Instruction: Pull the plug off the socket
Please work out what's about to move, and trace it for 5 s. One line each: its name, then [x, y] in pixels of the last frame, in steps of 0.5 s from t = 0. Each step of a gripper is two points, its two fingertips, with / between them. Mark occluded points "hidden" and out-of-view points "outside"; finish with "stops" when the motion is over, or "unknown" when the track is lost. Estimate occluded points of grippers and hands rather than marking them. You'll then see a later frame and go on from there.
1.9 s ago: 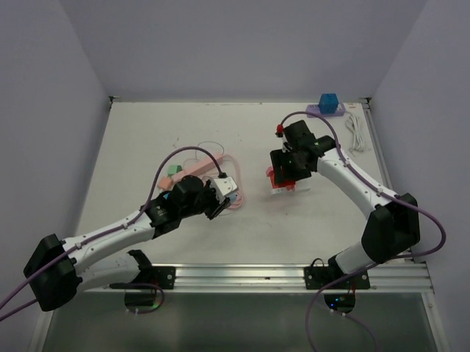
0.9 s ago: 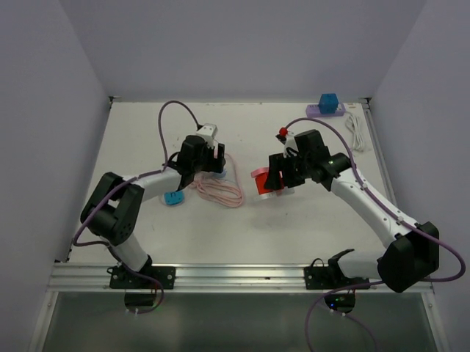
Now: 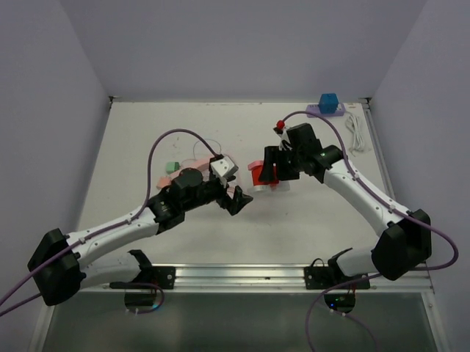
red cube socket: [264, 175] [263, 173] [264, 170] [267, 168] [269, 166] [269, 166] [269, 166] [271, 170] [275, 172] [284, 158] [275, 170]
white square plug: [260, 188] [259, 186] [260, 183] [262, 181] [263, 180] [264, 179] [264, 180] [264, 185] hidden hidden hidden
pink square plug: [256, 165] [253, 163] [255, 159] [262, 154] [266, 151] [267, 150] [267, 151] [268, 156] [273, 157] [285, 143] [272, 156]
white charger plug: [282, 184] [279, 183] [280, 183] [281, 182] [282, 181] [283, 182] [283, 182] [284, 188] [287, 188] [294, 175] [288, 180]
robot's left gripper: [236, 178]/[252, 198] [248, 185]/[262, 207] [255, 189]/[269, 212] [257, 190]/[274, 212] [247, 188]/[267, 206] [250, 182]/[270, 198] [256, 178]/[266, 187] [262, 187]/[265, 190] [260, 205]/[263, 208] [250, 208]/[253, 210] [222, 191]/[225, 192]
robot's right gripper: [260, 179]/[275, 178] [257, 178]/[271, 176] [258, 172]/[273, 174] [261, 167]/[276, 172] [265, 164]/[279, 171] [264, 163]/[278, 171] [264, 164]/[278, 172] [266, 167]/[280, 175] [273, 163]/[286, 173] [280, 151]/[293, 161] [272, 173]/[286, 176]

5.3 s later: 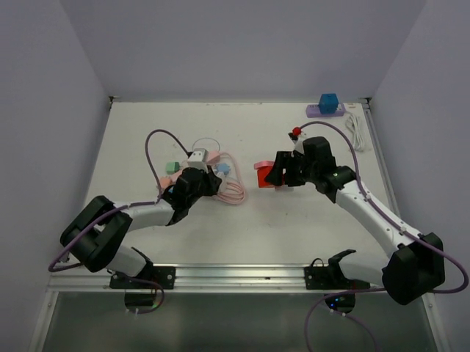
red cube socket: [269, 177] [262, 179] [256, 183] [252, 187] [249, 189] [247, 191] [241, 189] [237, 188] [234, 188] [240, 206] [246, 219]
pink square plug: [264, 164] [257, 168] [250, 172] [245, 174] [242, 172] [240, 174] [236, 173] [232, 172] [231, 172] hidden hidden
white charger plug: [284, 183] [279, 185] [273, 188] [269, 190] [267, 191] hidden hidden hidden hidden hidden hidden
robot's left gripper: [217, 179]/[220, 179] [208, 170]/[227, 172] [225, 181]/[244, 192] [221, 170]/[242, 181] [216, 165]/[238, 174] [209, 164]/[232, 168] [215, 168]/[234, 164] [224, 170]/[242, 165] [225, 168]/[239, 164] [221, 162]/[234, 158] [177, 131]/[191, 123]
robot's right gripper: [266, 179]/[280, 178] [262, 186]/[275, 183] [256, 186]/[268, 181] [253, 190]/[265, 184] [248, 193]/[260, 186] [247, 195]/[258, 187] [241, 192]/[251, 184] [237, 191]/[247, 183] [236, 193]/[246, 184] [234, 191]/[243, 181] [249, 226]/[258, 217]

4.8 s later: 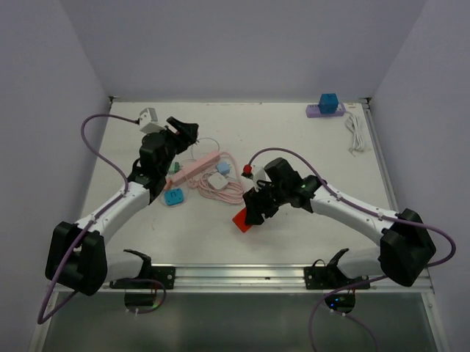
red cube socket: [245, 219] [247, 218] [248, 212] [249, 208] [244, 196] [246, 201] stops
light blue plug: [223, 168] [223, 168] [223, 168] [228, 159] stops
white square plug: [217, 181] [217, 181] [219, 181] [217, 171] [217, 171] [217, 171] [217, 171] [217, 171] hidden hidden hidden
pink power strip: [196, 168] [196, 168] [196, 168] [198, 155] stops
green plug: [173, 167] [173, 167] hidden [168, 157] hidden hidden hidden hidden [168, 157] stops
bright blue square plug: [173, 197] [173, 197] [173, 197] [177, 188] [177, 188] [177, 188] hidden hidden hidden hidden hidden
robot's left gripper: [183, 133]/[197, 125] [186, 147]/[199, 141] [201, 181]/[217, 177] [205, 161]/[225, 157] [197, 152]/[219, 150] [187, 176]/[209, 180] [187, 178]/[208, 184] [195, 181]/[215, 190] [232, 183]/[247, 202] [246, 186]/[258, 207] [244, 194]/[254, 213]
robot's right gripper: [246, 221]/[254, 212] [248, 220]/[257, 211] [248, 215]/[258, 206] [249, 211]/[260, 202] [243, 199]/[256, 191] [244, 204]/[257, 197] [242, 206]/[258, 198] [239, 196]/[262, 186] [273, 176]/[299, 176] [296, 186]/[321, 192] [293, 186]/[316, 193]

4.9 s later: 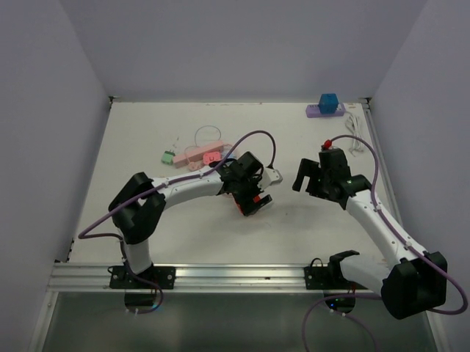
red cube socket: [248, 202] [249, 203] [243, 201] [232, 188] [232, 182] [232, 180] [227, 186] [219, 197] [206, 204] [195, 201] [187, 202]
light blue plug: [228, 158] [228, 158] [228, 158] [228, 158] [228, 158] [228, 158] [228, 158] [228, 158] [228, 158] [228, 158] [216, 157]
white square plug: hidden hidden hidden hidden hidden [217, 171] [217, 171] [217, 171] [217, 171] [217, 171] [203, 168]
pink square plug: [212, 158] [212, 158] [212, 158] [212, 158] [212, 158] [212, 158] [212, 158] [212, 158] [212, 158] [212, 158] [199, 155]
white charger plug: [266, 203] [267, 205] [260, 203] [250, 185] [249, 174] [247, 170] [245, 167] [250, 152] [257, 156] [249, 188] [231, 184]
pink power strip: [198, 154] [198, 154] [198, 154] [198, 154] [198, 154] [198, 154] [198, 154] [198, 154] [198, 154] [198, 154] [190, 147]
robot's left gripper: [245, 193]/[255, 213] [247, 196]/[254, 210] [237, 199]/[245, 213] [224, 184]/[237, 194] [225, 177]/[239, 184] [226, 176]/[239, 183] [221, 180]/[234, 186] [212, 192]/[226, 196] [198, 203]/[213, 205] [187, 200]/[202, 200] [181, 201]/[197, 200]
robot's right gripper: [294, 186]/[318, 193] [289, 187]/[313, 193] [275, 183]/[294, 188] [262, 174]/[276, 181] [249, 167]/[260, 175] [246, 166]/[250, 169] [241, 166]/[246, 169] [245, 147]/[251, 150] [254, 140]/[261, 142] [245, 183]/[250, 185] [216, 177]/[222, 179]

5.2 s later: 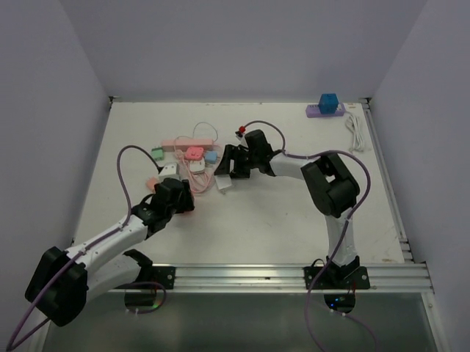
red cube socket: [184, 202] [177, 185] [174, 183] stops
purple power strip: [325, 111] [325, 111] [325, 111] [325, 111] hidden [325, 111] [326, 111] [327, 115] [307, 136] [280, 165] [258, 178]
blue cube adapter: [328, 103] [328, 103] [328, 103] hidden hidden [328, 103] [329, 103] [330, 106] [309, 126] [280, 155] [258, 171]
bundled white cord: [355, 133] [355, 133] [355, 133] [355, 133] hidden [355, 133] [352, 134] [338, 147] [303, 181] [275, 219] [269, 238]
robot's left gripper: [175, 200]/[191, 198] [168, 184]/[184, 180] [158, 162]/[183, 155] [139, 173]/[167, 168] [136, 175]/[164, 171] [136, 174]/[164, 171] [137, 175]/[165, 173] [137, 173]/[165, 171] [139, 172]/[167, 170] [145, 172]/[172, 172] [148, 173]/[176, 173]
robot's right gripper: [216, 174]/[229, 176] [249, 163]/[268, 164] [281, 155]/[305, 159] [299, 125]/[322, 135] [328, 118]/[344, 133] [360, 126]/[374, 142] [350, 138]/[356, 143] [335, 153]/[337, 154] [304, 186]/[306, 187] [277, 228]/[280, 229] [258, 238]/[279, 237]

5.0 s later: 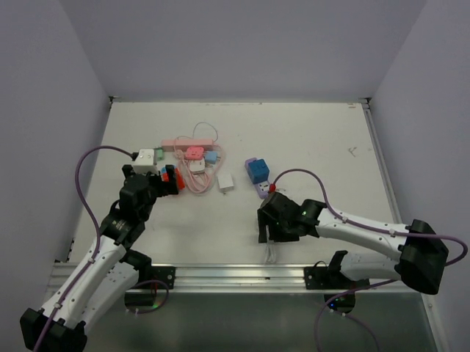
purple power strip: [258, 178] hidden [259, 179] [258, 182] [256, 185] [249, 181] [243, 177] [240, 177] [242, 175] [248, 176] [252, 177]
blue cube adapter: [258, 171] hidden [258, 172] [258, 174] [258, 178] [255, 177] [251, 175] [249, 175] [251, 175] [256, 178] [260, 180]
bundled white cord: [269, 238] [267, 238] [267, 238] [265, 243] [262, 251] [254, 253] [239, 251] [237, 249] stops
robot's left gripper: [148, 173]/[176, 173] [150, 173]/[177, 174] [151, 173]/[178, 174] [155, 174]/[181, 176] [171, 178]/[195, 181] [208, 182]/[229, 185] [226, 191]/[244, 196] [236, 189]/[243, 191] [235, 188]/[243, 189] [238, 190]/[246, 191] [242, 190]/[250, 192]
robot's right gripper: [259, 240]/[279, 239] [250, 192]/[276, 185] [249, 169]/[272, 161] [252, 173]/[265, 168] [250, 177]/[265, 175] [248, 173]/[262, 176] [245, 170]/[257, 176] [244, 172]/[255, 177] [247, 172]/[258, 177] [253, 176]/[264, 180] [259, 178]/[271, 182]

